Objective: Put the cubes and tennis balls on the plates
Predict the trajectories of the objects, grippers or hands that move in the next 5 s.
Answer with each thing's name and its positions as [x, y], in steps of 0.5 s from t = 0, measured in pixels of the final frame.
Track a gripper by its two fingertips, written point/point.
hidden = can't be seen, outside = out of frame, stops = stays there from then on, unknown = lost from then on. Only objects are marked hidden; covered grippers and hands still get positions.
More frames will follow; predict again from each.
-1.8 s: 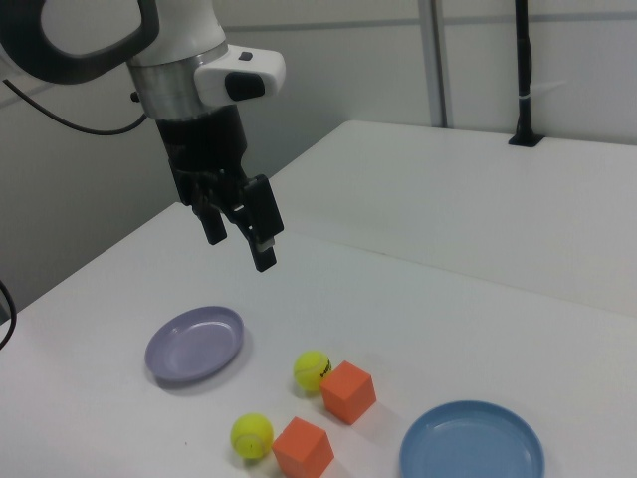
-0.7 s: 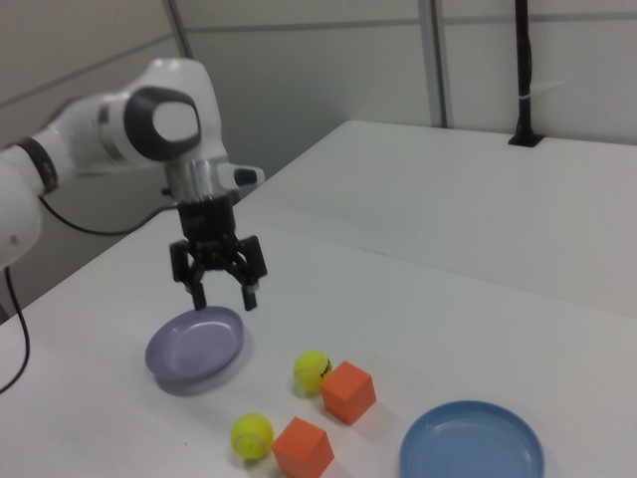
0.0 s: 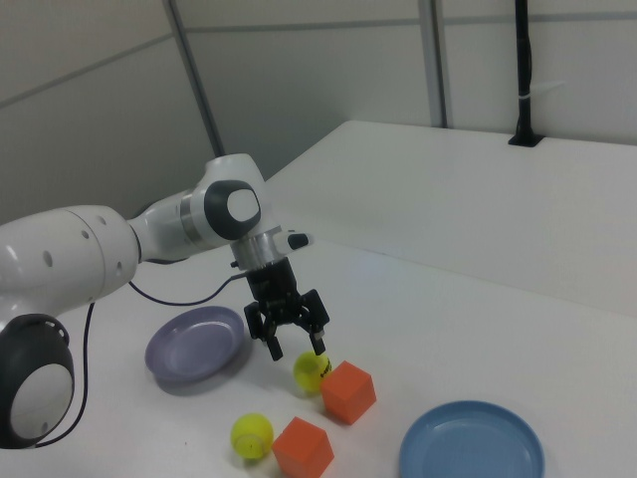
yellow tennis ball: [313, 371] [313, 371] [310, 370] [317, 374] [372, 402] [426, 429] [424, 444] [422, 459] stops
blue plate: [472, 454] [472, 454] [472, 454] [472, 454] [472, 454] [472, 454] [467, 449] [462, 443] stops
gripper: [318, 353]/[279, 359] [318, 363]/[279, 370] [322, 372]/[292, 379] [320, 363]/[293, 369] [367, 333]/[340, 337] [440, 433]/[410, 431] [446, 465]/[410, 464] [446, 435]/[400, 431] [384, 372]/[338, 374] [286, 373]/[239, 380] [252, 409]/[205, 419]

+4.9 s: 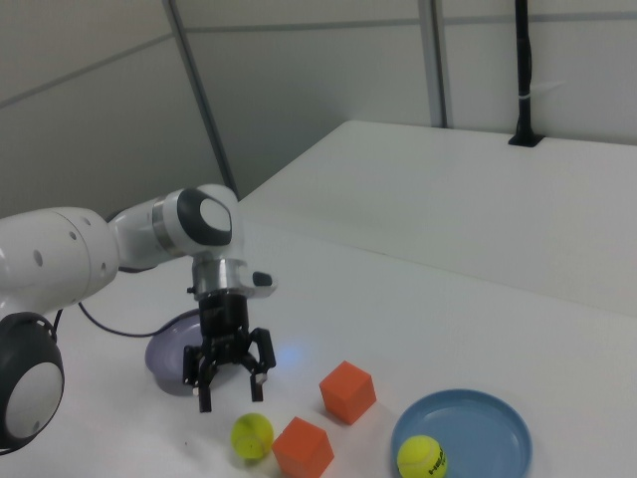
yellow tennis ball: [252, 436] [252, 436] [253, 435] [259, 430] [265, 425] [334, 404] [421, 378] [453, 385] [470, 401] [480, 409] [483, 409]
gripper: [256, 401]/[209, 411] [250, 431]/[203, 441] [264, 429]/[219, 445] [283, 437]/[239, 452] [278, 441]/[248, 451] [294, 394]/[268, 402] [424, 382]/[398, 385] [471, 424]/[443, 424] [472, 431]/[437, 430] [459, 390]/[414, 386] [380, 344]/[337, 342]

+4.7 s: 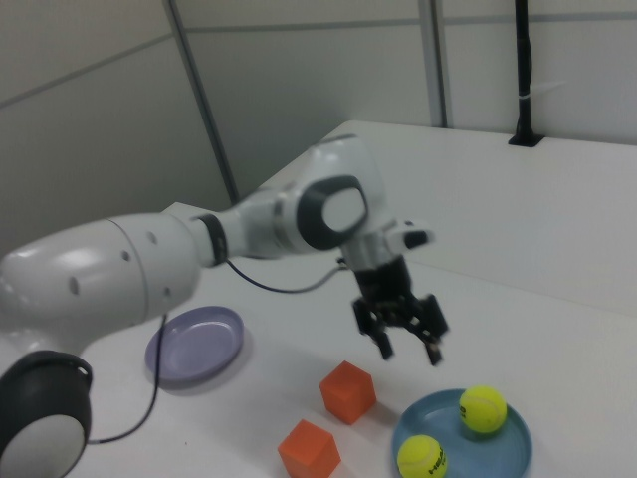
orange cube: [347, 392] [347, 392] [347, 392] [347, 392] [347, 392] [347, 392] [338, 383] [294, 341] [251, 299] [233, 311] [215, 324]
gripper: [434, 363]/[390, 359] [350, 347]/[307, 345] [327, 331]/[284, 332] [324, 327]/[281, 329] [321, 320]/[280, 320] [350, 368]/[310, 370] [368, 396]/[329, 401] [361, 378]/[334, 381] [268, 304]/[243, 310] [205, 330]/[181, 339] [209, 322]/[180, 331]

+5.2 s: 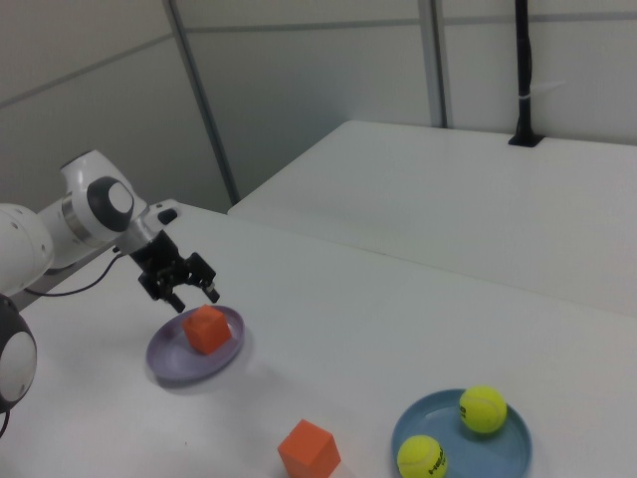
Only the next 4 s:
orange cube: [309, 452] [309, 452] [309, 452] [309, 452] [309, 452] [285, 394] [257, 326] [208, 315] [160, 314]
gripper: [213, 303]/[181, 312] [253, 327]/[219, 342] [298, 382]/[257, 393] [316, 430]/[273, 440] [326, 453]/[282, 463] [326, 434]/[297, 439] [275, 336]/[249, 344] [210, 313]/[186, 321] [171, 324]/[148, 334]

